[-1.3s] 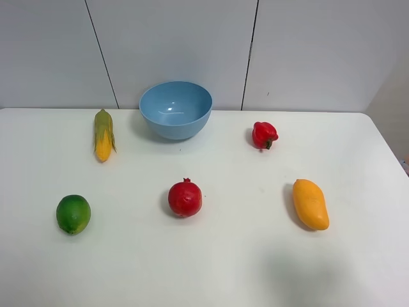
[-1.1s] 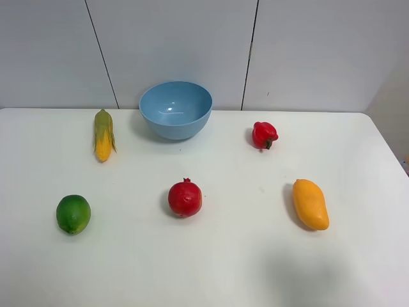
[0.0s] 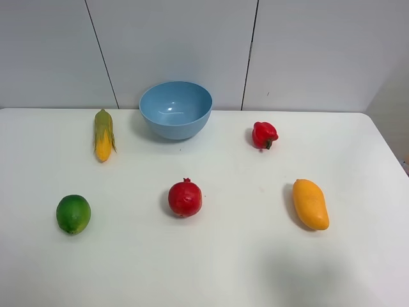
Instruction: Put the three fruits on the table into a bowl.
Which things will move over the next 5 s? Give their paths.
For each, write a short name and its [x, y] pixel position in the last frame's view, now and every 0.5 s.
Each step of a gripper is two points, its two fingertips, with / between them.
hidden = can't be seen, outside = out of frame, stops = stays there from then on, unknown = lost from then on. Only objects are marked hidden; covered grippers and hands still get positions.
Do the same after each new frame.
green lime: [73, 214] [73, 214] [73, 214] [73, 214] [73, 214] [73, 214] [74, 201] [91, 140] [139, 70] [169, 95] [178, 112]
left gripper: outside outside outside [28, 213]/[84, 203] [35, 216]/[88, 206] [44, 223]/[94, 215] [53, 213]/[96, 207] [76, 145]/[108, 146] [124, 71]/[153, 77] [155, 95]/[182, 99] [155, 95]/[190, 103]

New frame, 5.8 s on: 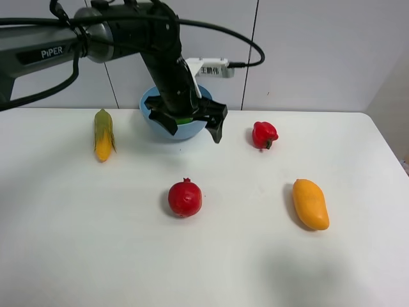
red pomegranate: [185, 198] [185, 198] [185, 198] [185, 198] [185, 198] [185, 196] [182, 149] [172, 85] [165, 87] [167, 101] [166, 115]
left gripper: [173, 134]/[217, 142] [167, 160]/[211, 171] [160, 187]/[205, 201] [163, 197]/[206, 209] [167, 206]/[209, 216] [169, 201]/[208, 211] [167, 153]/[202, 160] [164, 97]/[190, 95] [166, 105]/[179, 96] [169, 114]/[182, 105] [155, 100]/[177, 99]

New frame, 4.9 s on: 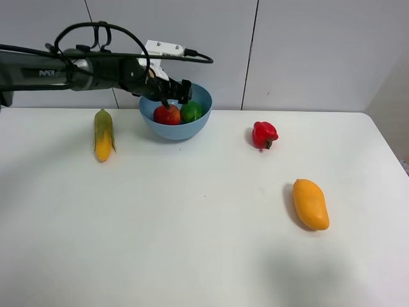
left gripper: [168, 107]/[185, 103] [114, 75]/[154, 86] [32, 68]/[84, 85] outside outside outside outside outside outside outside outside

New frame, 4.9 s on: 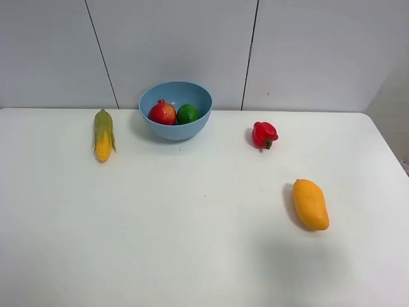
orange-yellow mango: [311, 204] [311, 204] [311, 204] [311, 204] [312, 203] [290, 127] [228, 92] [177, 86] [172, 106] [168, 121] [168, 121]
right gripper: outside outside [304, 193]/[356, 195] [294, 203]/[341, 204] [293, 207]/[331, 206] [271, 134]/[306, 132] [213, 102]/[241, 98] [167, 91]/[190, 85] [164, 87]/[199, 76] [168, 86]/[213, 70] [220, 93]/[273, 74]

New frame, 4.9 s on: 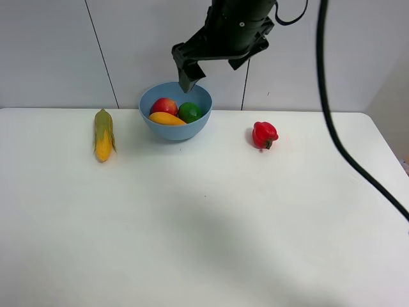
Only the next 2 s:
right gripper: [185, 91]/[235, 69] [325, 99]/[389, 88] outside outside outside

